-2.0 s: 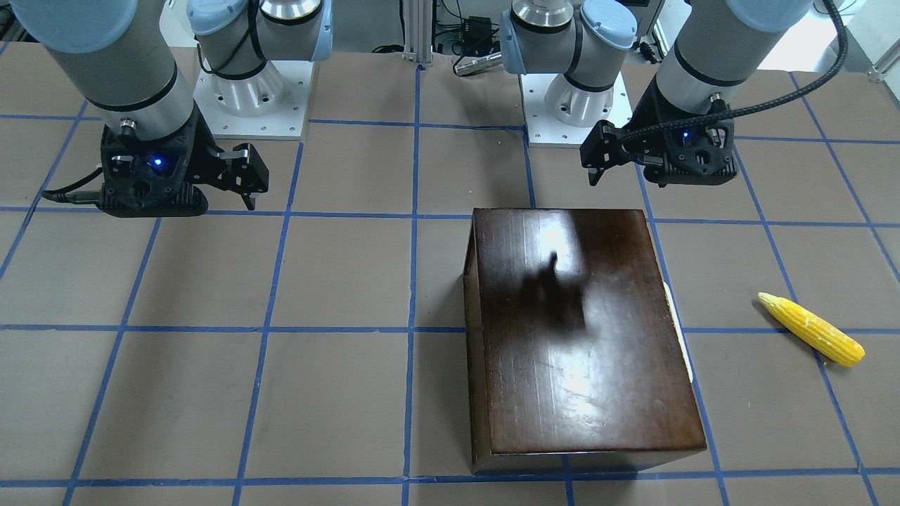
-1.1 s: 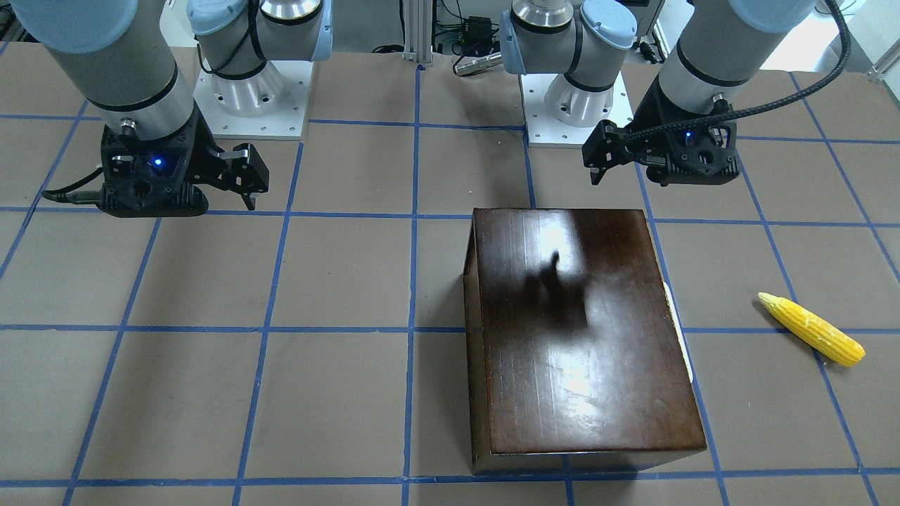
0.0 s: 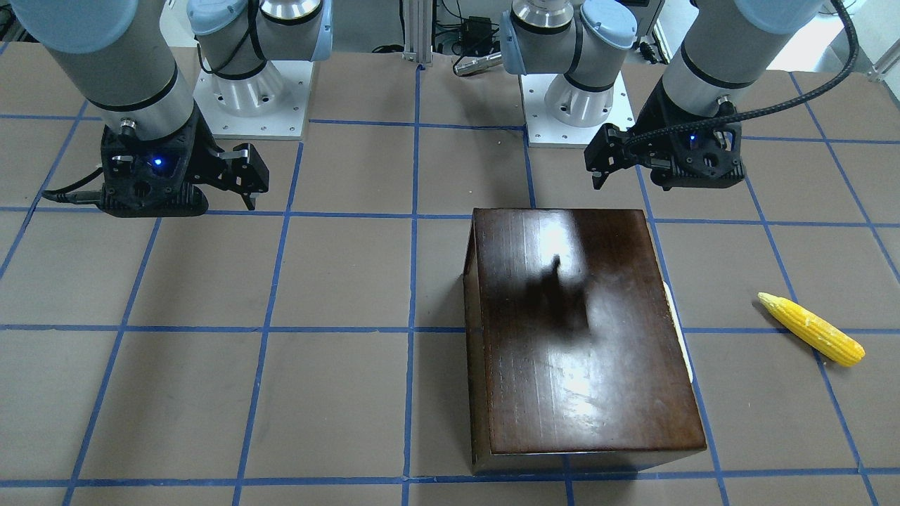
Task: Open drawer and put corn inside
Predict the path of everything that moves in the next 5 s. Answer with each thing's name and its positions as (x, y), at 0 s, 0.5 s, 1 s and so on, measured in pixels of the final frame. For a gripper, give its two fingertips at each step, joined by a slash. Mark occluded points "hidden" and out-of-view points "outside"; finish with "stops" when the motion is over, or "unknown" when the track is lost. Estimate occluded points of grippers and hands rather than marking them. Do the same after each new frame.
robot's left gripper: (659, 187)/(596, 185) (667, 201)/(604, 201) (723, 227)/(662, 232) (774, 254)/(714, 260) (787, 289)/(733, 290) (762, 325)/(714, 324) (740, 343)/(695, 338) (722, 346)/(678, 337) (710, 344)/(668, 334) (699, 341)/(658, 332) (700, 343)/(659, 334)

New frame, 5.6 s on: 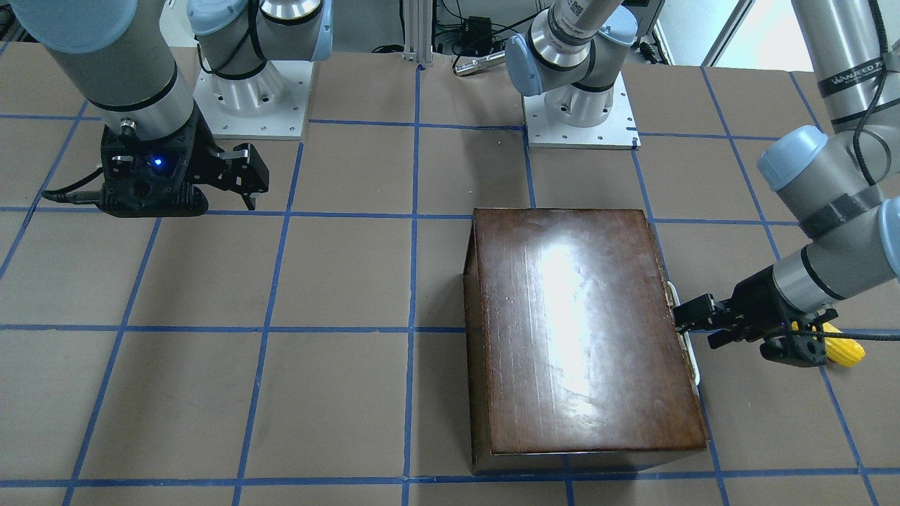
wooden drawer: (599, 330) (605, 330) (611, 330) (620, 330) (629, 330) (638, 330) (645, 330) (653, 330) (660, 330) (665, 330) (670, 329)
robot's left gripper: (706, 343)/(665, 335) (709, 343)/(668, 334) (717, 342)/(677, 333) (729, 340)/(689, 333) (737, 338)/(696, 331) (748, 338)/(707, 331) (757, 339)/(715, 332) (763, 338)/(720, 332) (775, 335)/(732, 330) (781, 336)/(738, 329) (788, 338)/(744, 331)

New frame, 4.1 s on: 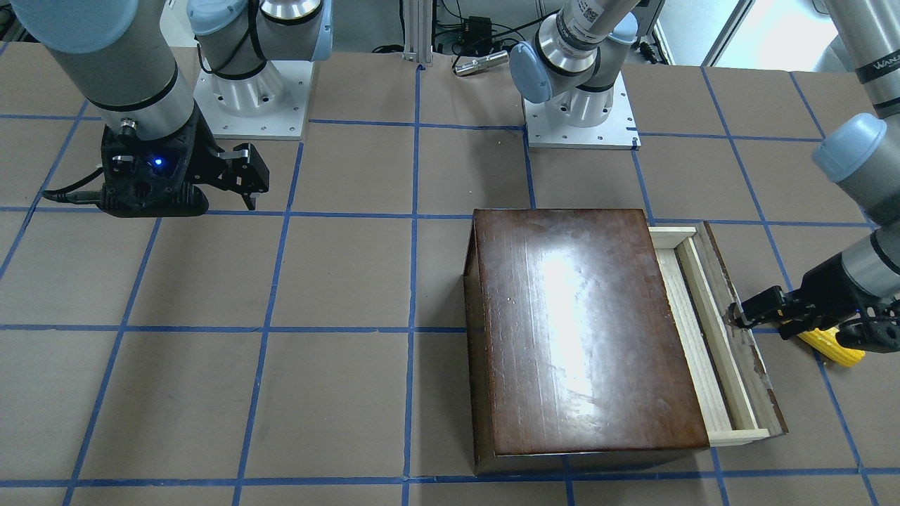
wooden drawer: (661, 330) (666, 330) (671, 329) (675, 329) stops
robot's left gripper: (776, 335)/(733, 330) (783, 336)/(739, 329) (789, 338)/(744, 330) (799, 335)/(754, 327) (815, 330)/(768, 323) (851, 317)/(806, 320) (867, 314)/(832, 331) (846, 311)/(818, 337) (837, 317)/(809, 345) (828, 321)/(801, 348) (819, 332)/(807, 344)

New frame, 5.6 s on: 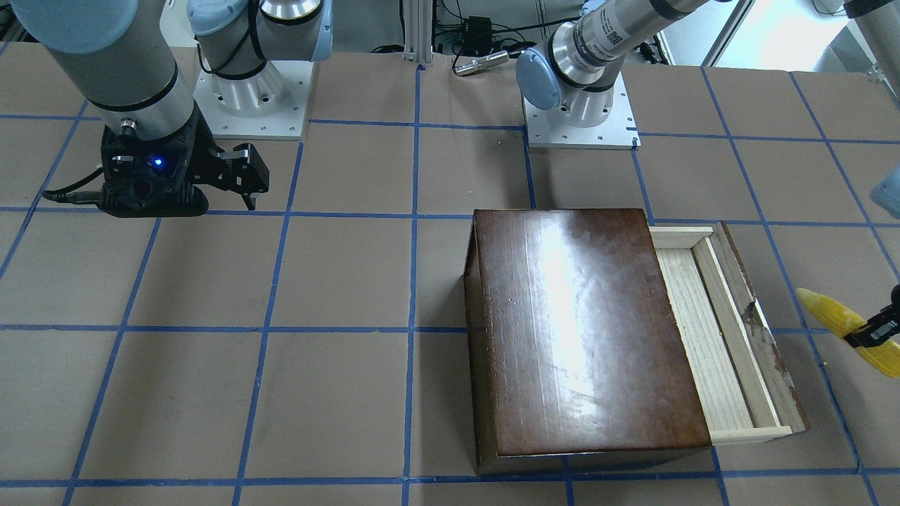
yellow corn cob: (855, 332) (859, 326) (842, 322) (781, 321) (748, 326) (733, 335) (718, 344) stops
robot's left gripper: (860, 335)/(850, 343) outside/(888, 335) (854, 327)/(838, 330) (783, 327)/(766, 328) (733, 327)/(718, 327) (723, 340)/(708, 340) (728, 347)/(701, 347) (753, 340)/(696, 340) (776, 310)/(715, 317) (716, 275)/(649, 279) (684, 245)/(617, 247)

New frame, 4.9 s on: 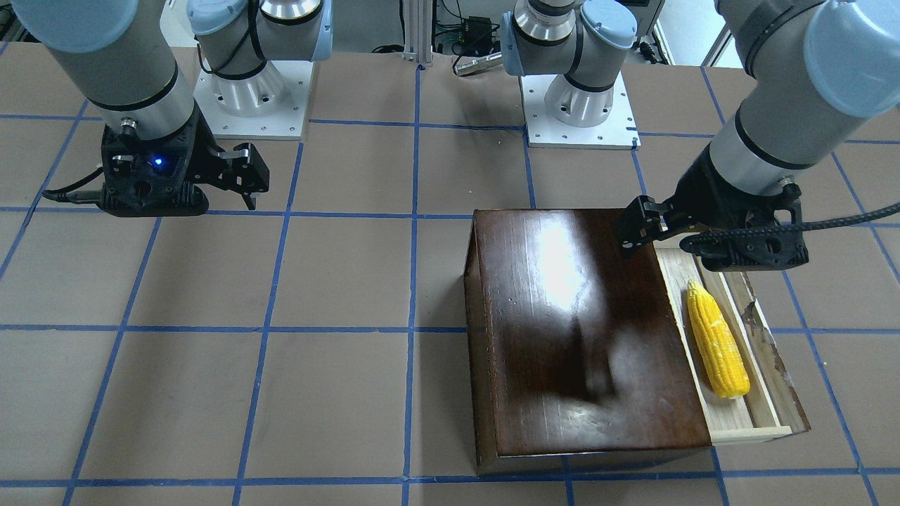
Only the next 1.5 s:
robot's left gripper: (690, 251)/(623, 253) (659, 227)/(592, 227) (660, 223)/(593, 222) (661, 220)/(594, 220)

